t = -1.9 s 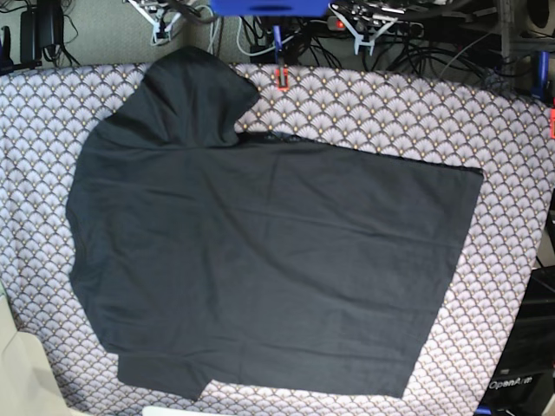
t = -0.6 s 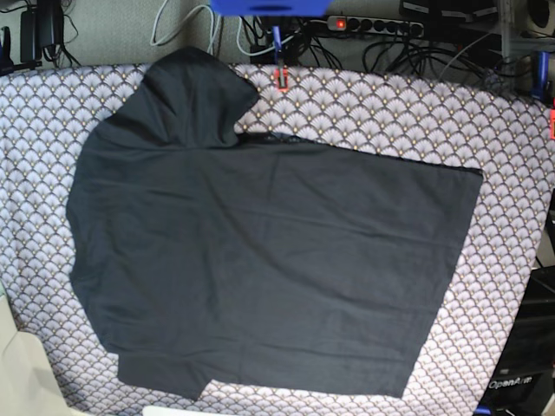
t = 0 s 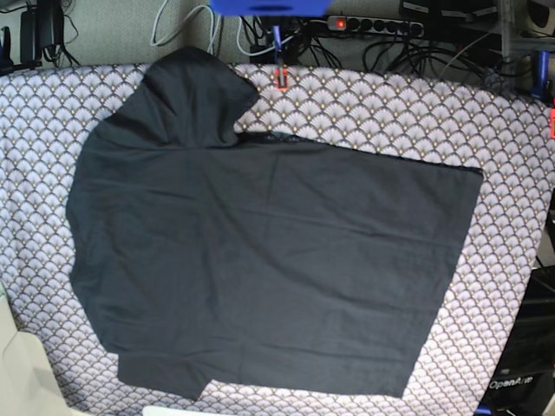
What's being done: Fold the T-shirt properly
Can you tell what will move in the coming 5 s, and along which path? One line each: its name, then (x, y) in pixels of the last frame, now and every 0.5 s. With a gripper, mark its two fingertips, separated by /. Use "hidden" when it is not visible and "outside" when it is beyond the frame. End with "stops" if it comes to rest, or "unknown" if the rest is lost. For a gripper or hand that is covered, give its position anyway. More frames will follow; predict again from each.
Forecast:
robot's left gripper: outside (431, 38)/(431, 38) (473, 153)/(473, 153) (474, 166)/(460, 164) (490, 178)/(466, 177) (491, 182)/(468, 183) (471, 189)/(449, 192) (476, 184)/(455, 188) (465, 188)/(464, 188) (452, 182)/(451, 183) (455, 180)/(453, 180)
robot's right gripper: outside (87, 21)/(85, 22) (93, 123)/(92, 123) (111, 131)/(98, 133) (114, 118)/(101, 119) (116, 120)/(99, 122) (116, 120)/(99, 122) (116, 121)/(99, 123) (114, 113)/(99, 114) (114, 120)/(97, 121) (120, 124)/(101, 125)

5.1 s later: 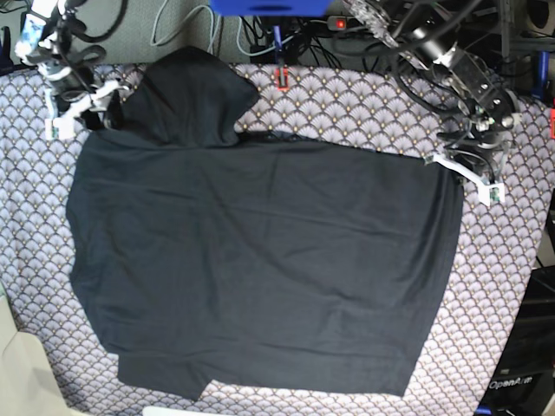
dark grey T-shirt: (251, 245) (251, 245) (252, 245) (252, 245) (252, 244) (252, 245) (252, 247) (253, 267) (253, 288) (253, 292) (254, 296)
robot's left gripper: (454, 180)/(453, 180) (455, 180)/(454, 180) (455, 180)/(454, 180) (460, 180)/(459, 180) (464, 180)/(462, 180) (463, 176)/(462, 177) (465, 193)/(463, 193) (481, 240)/(479, 240) (447, 266)/(446, 266) (438, 291)/(437, 291) (451, 290)/(450, 290)
robot's right gripper: (122, 127)/(103, 128) (134, 127)/(118, 126) (139, 103)/(123, 103) (157, 74)/(140, 75) (170, 80)/(152, 81) (166, 77)/(165, 77) (151, 116)/(150, 116) (126, 202)/(125, 202) (109, 247)/(108, 247) (148, 280)/(147, 280) (156, 302)/(155, 303)

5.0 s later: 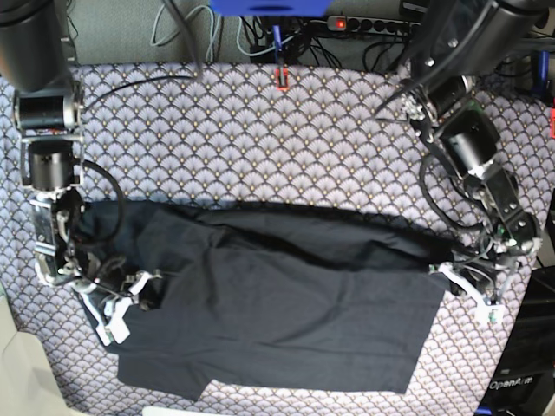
robot's left gripper: (451, 290)/(450, 290) (466, 287)/(464, 287) (449, 304)/(448, 304) (450, 303)/(449, 303) (462, 311)/(442, 313) (475, 284)/(455, 287) (467, 250)/(448, 252) (458, 238)/(434, 241) (444, 254)/(421, 259) (468, 253)/(445, 259) (464, 250)/(441, 258)
robot's right gripper: (156, 302)/(155, 303) (153, 316)/(152, 316) (154, 312)/(153, 312) (149, 335)/(148, 335) (154, 324)/(144, 327) (127, 287)/(111, 291) (95, 253)/(74, 256) (108, 241)/(87, 244) (113, 241)/(91, 243) stops

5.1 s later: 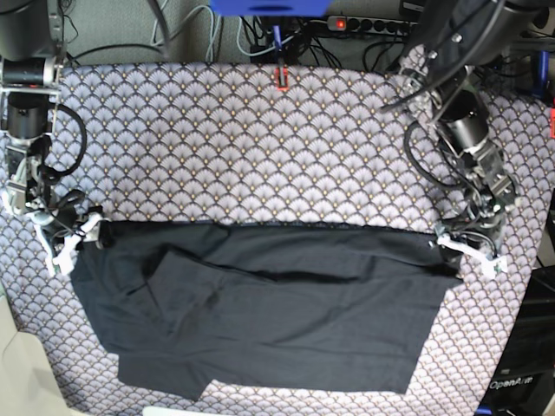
dark grey T-shirt: (255, 304) (255, 304) (255, 303) (259, 295) (261, 268) (257, 223) (255, 198) (250, 187) (248, 184) stops
robot's left gripper: (465, 250)/(442, 258) (457, 251)/(436, 260) (446, 253)/(445, 253) (465, 238)/(463, 238) (472, 212)/(471, 212) (454, 176)/(452, 176) (463, 139)/(462, 139) (467, 127)/(465, 126) (471, 125)/(463, 124) (500, 119)/(482, 119) (518, 119)/(500, 120)
robot's right gripper: (113, 241)/(92, 243) (113, 241)/(92, 243) (104, 239)/(101, 240) (99, 230)/(96, 230) (99, 181)/(96, 182) (105, 121)/(102, 122) (94, 107)/(91, 109) (68, 110)/(65, 111) (72, 100)/(65, 103) (53, 105)/(37, 109) (34, 115)/(9, 120)

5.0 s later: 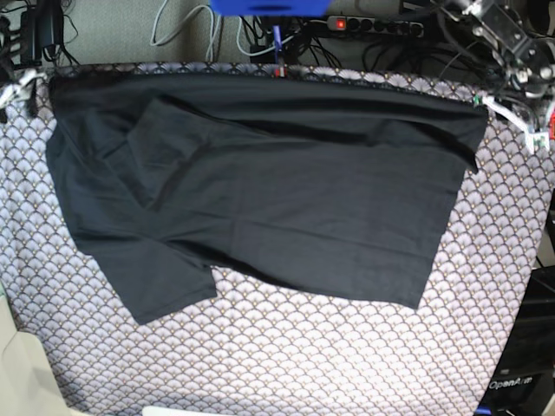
robot's left gripper: (518, 119)/(500, 120) (531, 213)/(513, 214) (483, 272)/(465, 270) (470, 268)/(453, 267) (470, 285)/(452, 285) (460, 295)/(430, 303) (426, 299)/(396, 305) (437, 291)/(407, 299) (426, 283)/(405, 289) (416, 284)/(415, 285) (415, 281)/(414, 281)
robot's right gripper: (34, 115)/(9, 120) (19, 186)/outside (70, 257)/(46, 261) (88, 246)/(65, 248) (95, 239)/(82, 240) (94, 238)/(92, 238) (94, 235)/(92, 235) (94, 235)/(92, 235) (94, 235)/(92, 235) (91, 235)/(90, 235) (79, 228)/(78, 229)

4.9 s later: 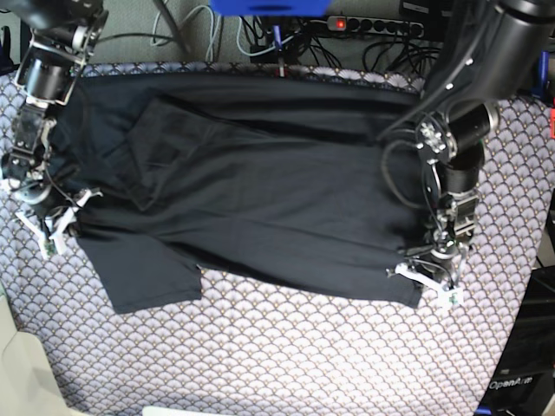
dark grey T-shirt: (247, 182) (247, 181) (253, 168) (258, 155) (262, 142) (257, 133) (255, 131) stops
robot's left gripper: (416, 281)/(414, 282) (415, 282)/(414, 282) (442, 265)/(440, 266) (465, 239)/(464, 239) (478, 219)/(477, 219) (469, 176)/(468, 176) (467, 168)/(466, 168) (469, 153)/(451, 154) (463, 145)/(445, 145) (474, 141)/(456, 140) (474, 140)/(456, 140)
robot's right gripper: (81, 231)/(79, 231) (78, 224)/(76, 224) (74, 216)/(72, 217) (63, 195)/(61, 195) (77, 142)/(75, 142) (72, 118)/(70, 119) (77, 108)/(75, 108) (78, 95)/(76, 96) (82, 93)/(71, 97) (70, 90)/(52, 95) (71, 106)/(53, 111)

